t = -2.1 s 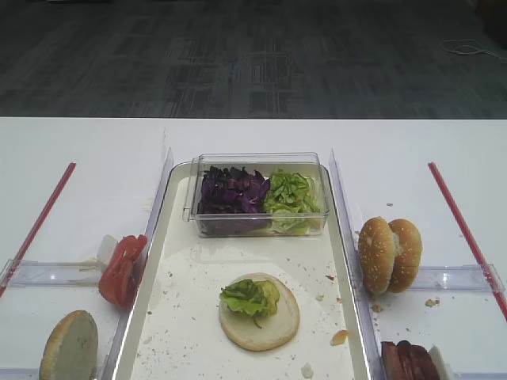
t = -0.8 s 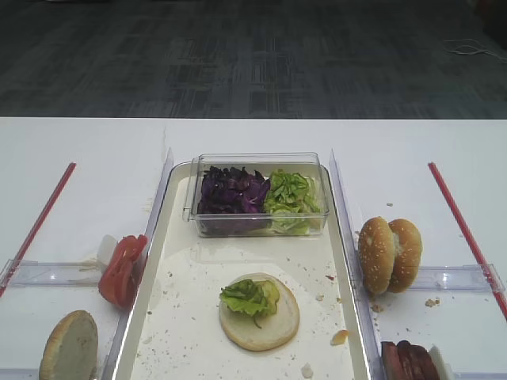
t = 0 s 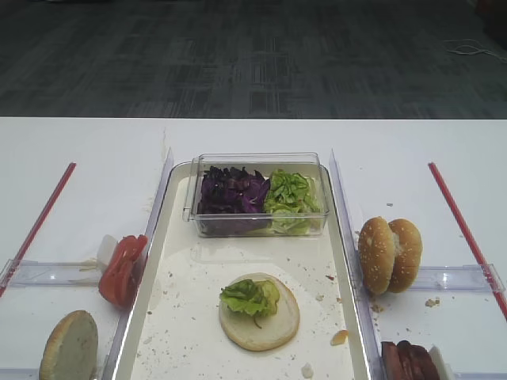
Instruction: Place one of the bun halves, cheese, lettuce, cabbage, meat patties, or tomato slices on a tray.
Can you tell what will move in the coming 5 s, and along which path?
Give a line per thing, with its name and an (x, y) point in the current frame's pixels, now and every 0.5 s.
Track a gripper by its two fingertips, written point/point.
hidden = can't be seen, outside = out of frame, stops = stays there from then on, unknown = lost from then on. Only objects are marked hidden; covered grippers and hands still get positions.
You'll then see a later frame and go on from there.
robot's left gripper: outside outside outside outside outside outside/(35, 229) (89, 240)/(130, 250) (123, 247)/(164, 257) (128, 276)/(164, 287) (120, 269)/(153, 280) (127, 270)/(140, 275)

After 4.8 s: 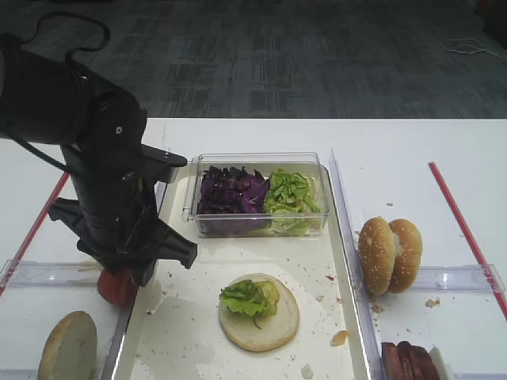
red tomato slice: (131, 269) (131, 269) (130, 266) (137, 251) (220, 262) (267, 271) (270, 292) (267, 299) (267, 299) (259, 303) (252, 305)
robot's left gripper: (123, 269)/(146, 277) (131, 272)/(135, 273) (131, 271)/(133, 272) (134, 238)/(136, 239) (223, 269)/(225, 269) (281, 259)/(283, 259) (275, 293)/(277, 293) (273, 300)/(275, 300) (272, 300)/(275, 299) (263, 300)/(285, 298) (256, 300)/(292, 297)

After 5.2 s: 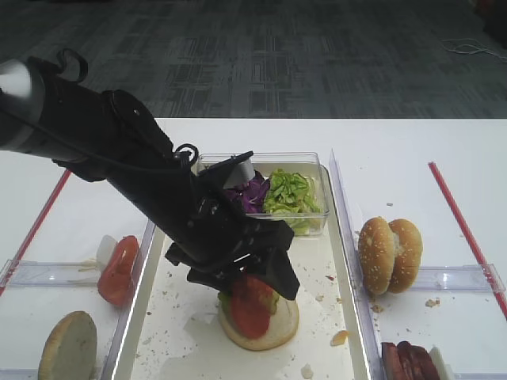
robot's left gripper: (255, 299)/(293, 296) (239, 284)/(275, 279) (221, 275)/(255, 268) (222, 241)/(257, 234) (185, 213)/(221, 214) (104, 210)/(142, 223) (19, 193)/(63, 195) outside/(10, 207) outside outside outside

